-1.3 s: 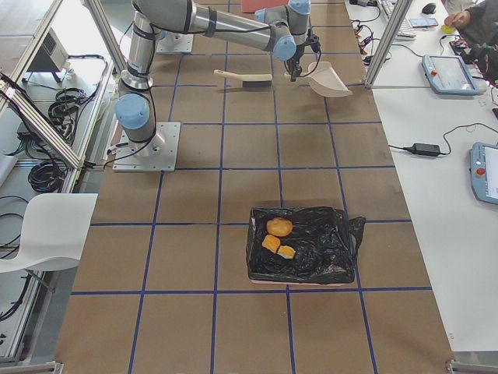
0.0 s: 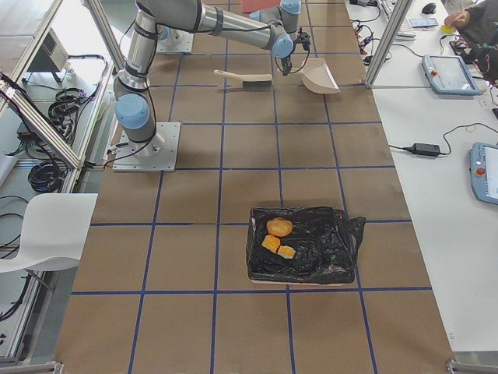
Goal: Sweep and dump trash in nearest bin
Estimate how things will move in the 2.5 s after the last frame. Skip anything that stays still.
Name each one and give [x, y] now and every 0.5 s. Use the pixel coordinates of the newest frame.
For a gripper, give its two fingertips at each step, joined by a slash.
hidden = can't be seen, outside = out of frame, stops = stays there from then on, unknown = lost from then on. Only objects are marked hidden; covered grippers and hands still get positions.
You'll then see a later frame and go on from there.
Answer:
robot's right gripper: [283, 71]/[284, 76] [283, 71]/[285, 77] [287, 69]/[290, 81] [291, 74]/[294, 86] [279, 54]/[282, 68] [268, 43]/[271, 58]

